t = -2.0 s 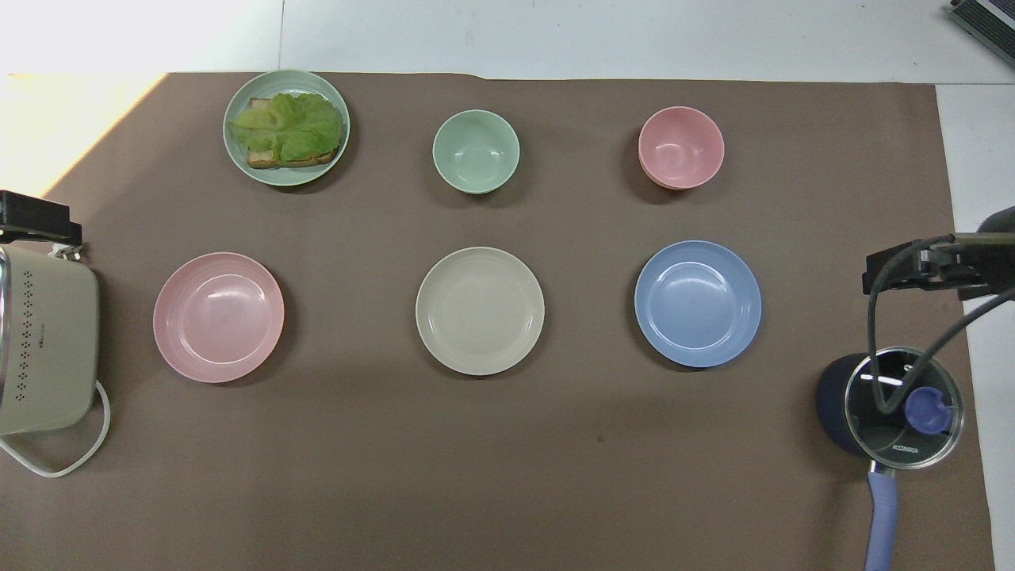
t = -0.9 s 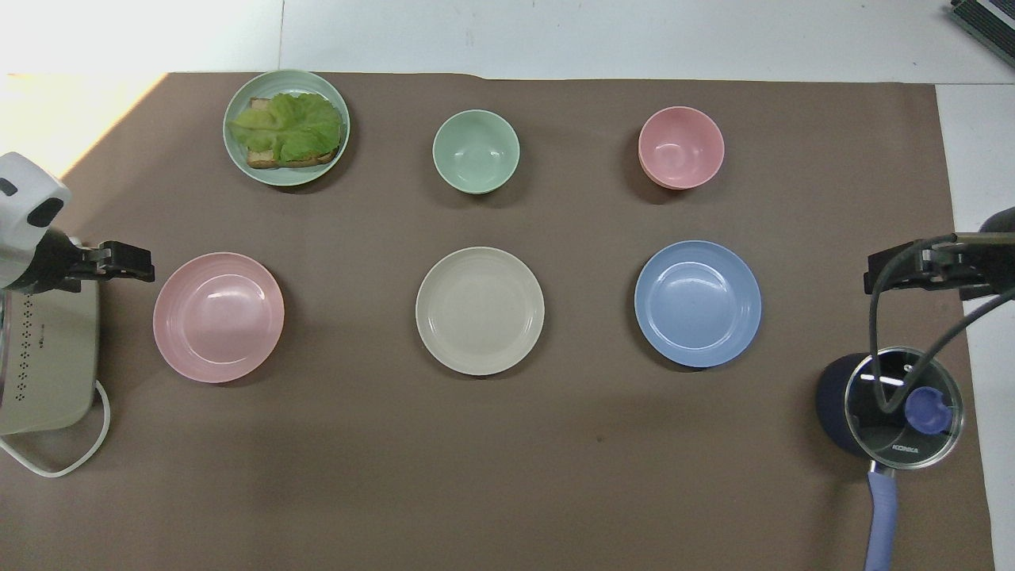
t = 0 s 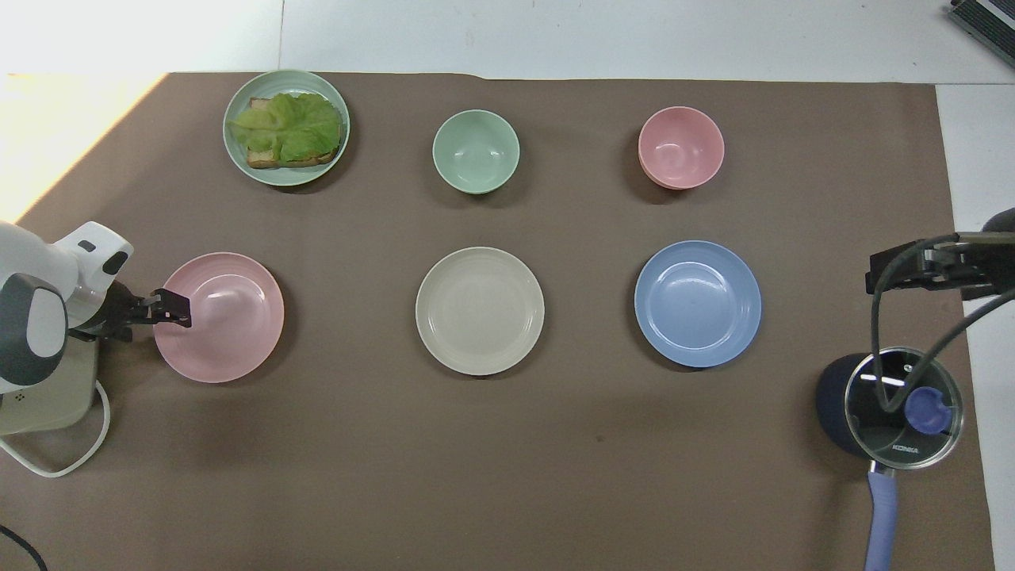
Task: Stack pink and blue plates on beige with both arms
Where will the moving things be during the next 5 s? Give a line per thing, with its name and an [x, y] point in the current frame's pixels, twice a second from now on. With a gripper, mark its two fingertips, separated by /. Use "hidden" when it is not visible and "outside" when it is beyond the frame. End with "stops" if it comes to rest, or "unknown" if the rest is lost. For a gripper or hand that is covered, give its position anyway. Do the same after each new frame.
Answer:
pink plate: [219, 317] [227, 316] [219, 325] [342, 306] [451, 310] [479, 309] stops
robot's left gripper: [185, 318]/[129, 333] [173, 332]/[160, 336] [146, 340]/[143, 341] [260, 326]/[257, 328] [405, 321]/[402, 322] [419, 309]/[388, 320] [282, 252]/[222, 269] [130, 235]/[49, 243] [104, 230]/[15, 237] [91, 231]/[1, 239] [92, 231]/[2, 239]
robot's right gripper: [964, 289]/[874, 283] [964, 289]/[874, 283] [964, 289]/[874, 283] [964, 289]/[874, 283] [968, 289]/[878, 282] [970, 284]/[880, 278] [970, 280]/[880, 273] [970, 280]/[880, 273] [970, 280]/[880, 273] [976, 280]/[886, 272] [993, 282]/[902, 271]

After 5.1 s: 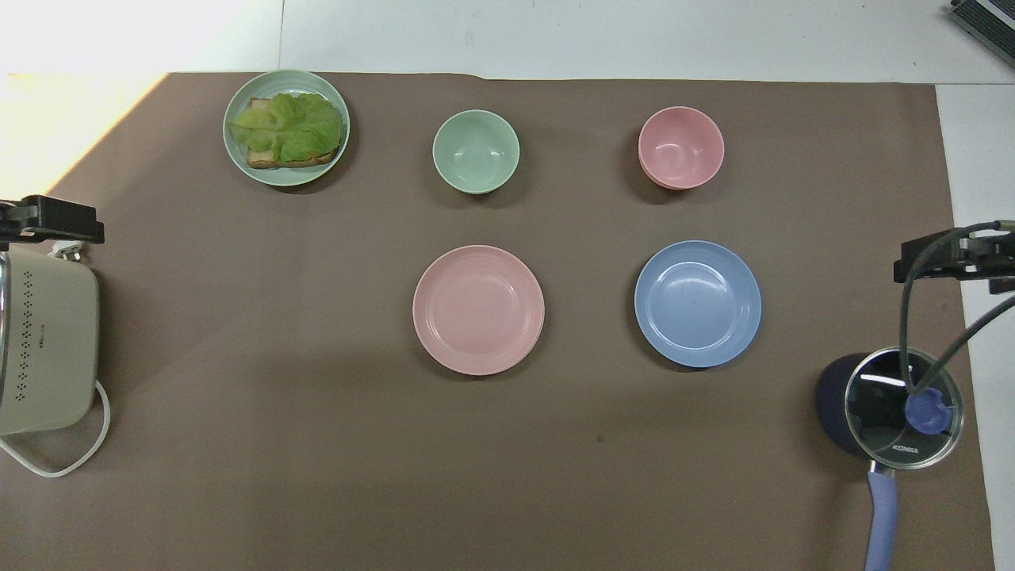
blue plate: [698, 303] [698, 303] [698, 303] [698, 303] [698, 303] [696, 302] [690, 295] [666, 285] [590, 288] [531, 310] [510, 314]
robot's right gripper: [993, 281]/[902, 271] [947, 264]/[866, 254] [844, 266]/[778, 261] [794, 267]/[737, 264] [770, 284]/[727, 281] [757, 291]/[739, 291] [752, 292]/[749, 292] [748, 277]/[745, 277] [650, 284]/[647, 284] [602, 301]/[599, 301] [570, 306]/[567, 306]

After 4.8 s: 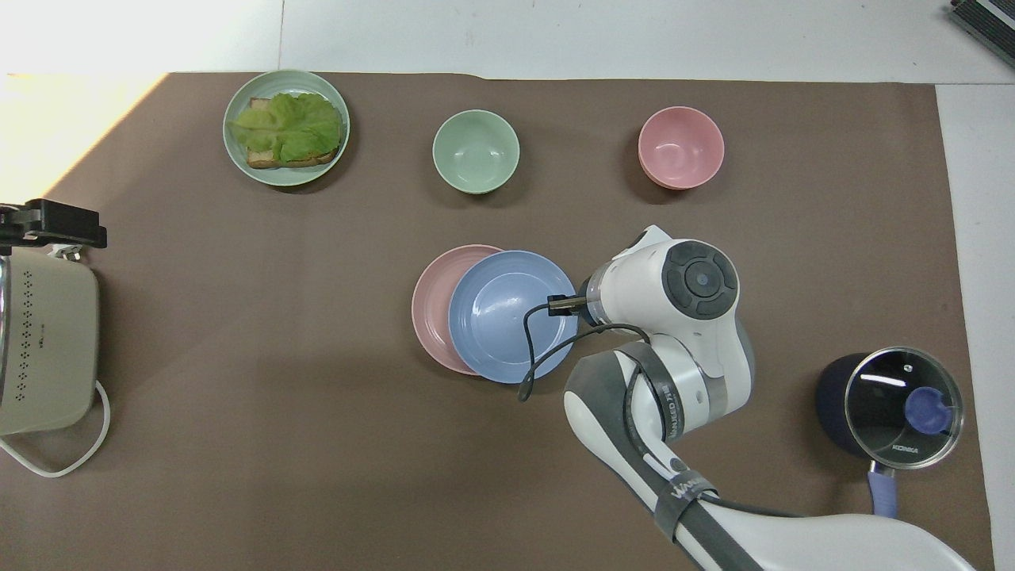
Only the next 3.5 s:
blue plate: [514, 317] [503, 309] [484, 299] [481, 302] stops
robot's right gripper: [578, 307]/[575, 307] [565, 299]/[562, 299] [550, 289]/[547, 289] [545, 283]/[537, 283] [592, 261]/[538, 258] [762, 250]/[695, 235] [898, 247]/[818, 226] [968, 261]/[877, 242]

